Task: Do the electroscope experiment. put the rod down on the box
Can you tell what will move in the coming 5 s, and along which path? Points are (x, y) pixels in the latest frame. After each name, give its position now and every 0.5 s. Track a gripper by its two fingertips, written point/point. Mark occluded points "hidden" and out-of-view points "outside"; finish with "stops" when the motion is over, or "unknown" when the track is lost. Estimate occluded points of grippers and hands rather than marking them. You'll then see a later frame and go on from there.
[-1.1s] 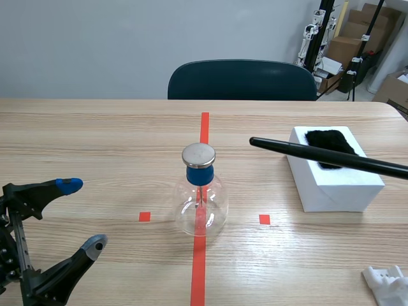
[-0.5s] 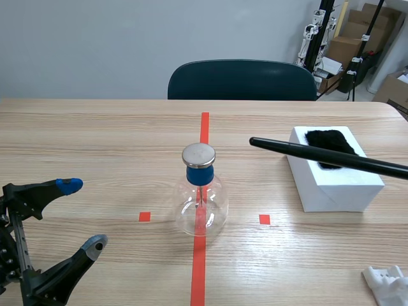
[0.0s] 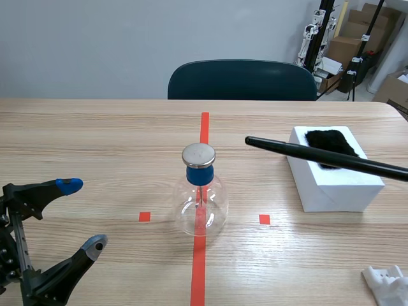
black rod with red tape band: (377, 168) (360, 198) (342, 242) (328, 262) (317, 283) (316, 298) (319, 303) (316, 305) (305, 305) (298, 305) (299, 305)
robot's right gripper: outside outside outside (400, 276)/(397, 264) (377, 294)/(374, 283) (369, 294)/(365, 284) (385, 305)/(380, 295) outside outside outside outside/(347, 290)

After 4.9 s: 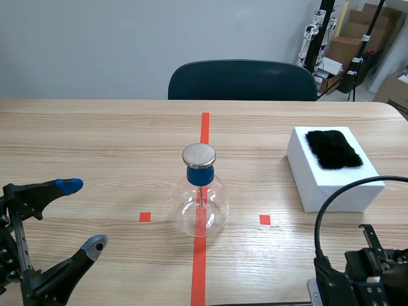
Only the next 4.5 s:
robot's right gripper: outside/(349, 296) outside/(338, 277) outside/(335, 250) (326, 248)/(342, 184) (311, 215)/(345, 163) (311, 217)/(345, 165) (311, 217)/(345, 165) (311, 217)/(345, 165) (311, 217)/(345, 165) (311, 222)/(344, 169)

